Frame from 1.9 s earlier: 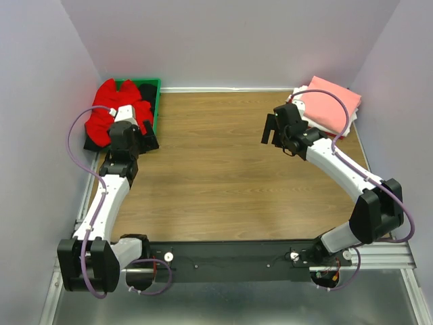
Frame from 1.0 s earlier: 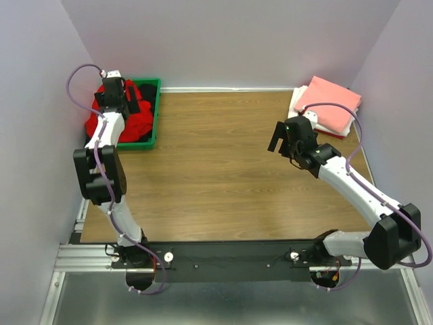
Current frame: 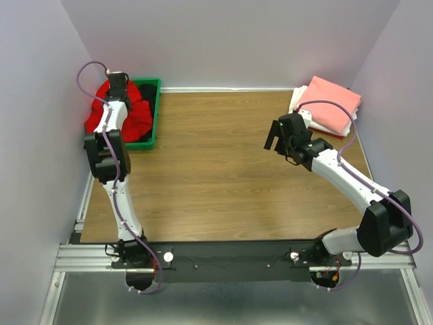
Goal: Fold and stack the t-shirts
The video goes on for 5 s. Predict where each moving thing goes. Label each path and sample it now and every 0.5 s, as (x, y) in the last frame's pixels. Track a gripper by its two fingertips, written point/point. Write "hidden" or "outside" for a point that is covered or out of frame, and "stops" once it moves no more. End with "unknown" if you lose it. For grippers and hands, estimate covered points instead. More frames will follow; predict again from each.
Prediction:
red t-shirt: (118, 112) (137, 93) (195, 97) (233, 145) (233, 145) (233, 145) (233, 145) (233, 145) (228, 141) (223, 141) (220, 151)
robot's left gripper: (118, 111)/(118, 111) (105, 51)/(105, 51) (183, 44)/(183, 44) (197, 130)/(212, 129) (197, 146)/(212, 144) (210, 152)/(223, 150) (212, 155)/(220, 154) (216, 151)/(216, 151) (200, 109)/(200, 109) (182, 107)/(182, 107) (179, 107)/(192, 107)
robot's right gripper: (268, 143)/(291, 149) (268, 141)/(291, 147) (271, 137)/(294, 143) (270, 150)/(292, 156) (264, 163)/(284, 167) (261, 160)/(275, 163) (264, 158)/(275, 161) (268, 158)/(268, 158) (282, 130)/(282, 130) (313, 109)/(313, 109) (310, 122)/(310, 122)

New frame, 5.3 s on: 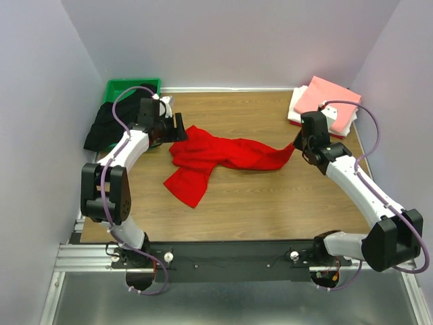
red t-shirt: (218, 159) (218, 159) (218, 159) (218, 159) (218, 159) (218, 159) (217, 152) (219, 116) (226, 94) (224, 104) (221, 103)
robot's left gripper: (174, 139)/(188, 137) (168, 164)/(180, 162) (169, 162)/(180, 161) (172, 161)/(180, 160) (177, 159)/(183, 158) (181, 158)/(181, 158) (176, 119)/(176, 119) (154, 34)/(154, 34) (112, 6)/(112, 6) (137, 1)/(137, 1) outside
robot's right gripper: (300, 139)/(300, 139) (299, 140)/(299, 140) (300, 145)/(300, 145) (301, 146)/(301, 146) (300, 147)/(300, 147) (300, 148)/(300, 148) (301, 128)/(301, 128) (323, 57)/(323, 57) (359, 31)/(359, 31) (342, 33)/(342, 33) (351, 33)/(351, 33)

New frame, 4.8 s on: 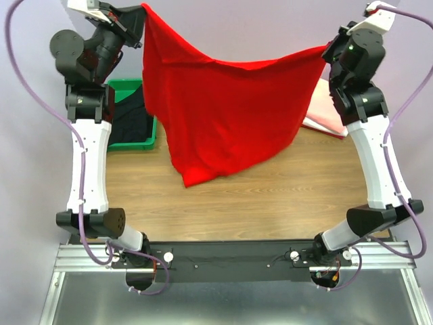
red t-shirt: (225, 105) (215, 100) (214, 131) (239, 166) (246, 182) (245, 182) (245, 181) (243, 176) (240, 166) stops
robot's left gripper: (143, 4)/(143, 4) (78, 7)/(78, 7) (34, 12)/(34, 12) (176, 30)/(177, 30) (205, 96)/(220, 97) (188, 150)/(205, 148) (187, 153)/(204, 151) (184, 140)/(200, 137) (182, 128)/(199, 125) (193, 151)/(211, 151) (190, 164)/(209, 163)
robot's right gripper: (338, 35)/(338, 35) (384, 26)/(384, 26) (412, 23)/(412, 23) (336, 74)/(336, 74) (297, 104)/(318, 109) (276, 131)/(295, 137) (273, 148)/(292, 154) (271, 141)/(289, 148) (268, 131)/(285, 138) (259, 134)/(277, 140) (253, 160)/(272, 164)

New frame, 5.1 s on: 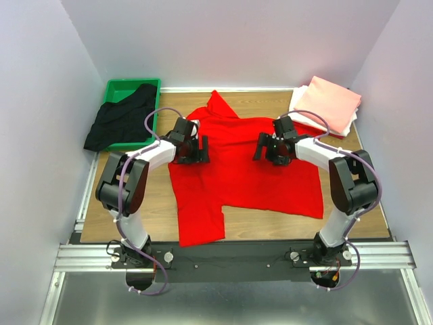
red t-shirt: (239, 164) (238, 155) (238, 144) stops
robot's left gripper: (191, 163)/(209, 161) (189, 147)/(206, 145) (191, 133)/(208, 131) (191, 118)/(208, 118) (169, 168)/(183, 166) (169, 190)/(178, 187) (172, 193)/(179, 191) (177, 193)/(177, 193) stops
robot's right gripper: (254, 159)/(272, 164) (252, 150)/(270, 155) (253, 136)/(271, 142) (253, 131)/(271, 137) (256, 131)/(274, 137) (260, 145)/(279, 151) (261, 147)/(280, 153) (265, 148)/(284, 154) (296, 165)/(315, 176) (303, 180)/(316, 189) (306, 188)/(313, 192)

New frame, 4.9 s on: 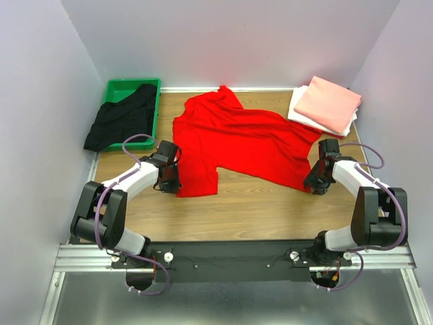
red t-shirt: (238, 141) (238, 142) (239, 146) (239, 152) (239, 151) (240, 146) (241, 142) (241, 140) stops
robot's left gripper: (178, 192)/(178, 192) (177, 192)/(177, 192) (171, 183)/(171, 183) (162, 193)/(162, 193) (170, 167)/(170, 167) (179, 141)/(179, 141) (186, 115)/(186, 115) (184, 106)/(184, 106) (184, 105)/(184, 105) (188, 99)/(200, 95) (189, 129)/(203, 125)
robot's right gripper: (306, 187)/(314, 193) (308, 190)/(308, 190) (306, 201)/(306, 201) (301, 214)/(301, 214) (302, 206)/(302, 206) (304, 187)/(304, 187) (307, 175)/(307, 175) (309, 170)/(309, 170) (310, 167)/(310, 167) (307, 160)/(314, 164) (290, 145)/(305, 153)

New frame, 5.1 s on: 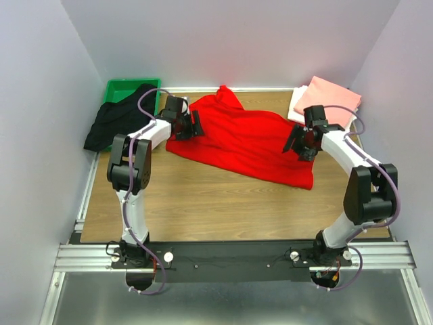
red t-shirt: (242, 138) (240, 139) (239, 147) (239, 151) stops
robot's left gripper: (189, 137)/(204, 133) (186, 144)/(200, 139) (179, 155)/(194, 150) (183, 151)/(197, 146) (184, 156)/(193, 153) (189, 158)/(192, 157) (202, 144)/(202, 144) (217, 137)/(217, 137) (224, 140)/(224, 140) (207, 133)/(221, 131) (187, 151)/(201, 148)
robot's right gripper: (283, 152)/(298, 159) (282, 169)/(297, 178) (283, 176)/(297, 187) (284, 186)/(300, 197) (283, 182)/(299, 192) (284, 181)/(299, 192) (284, 180)/(300, 191) (284, 180)/(300, 191) (284, 179)/(300, 190) (295, 173)/(309, 181) (304, 175)/(312, 179)

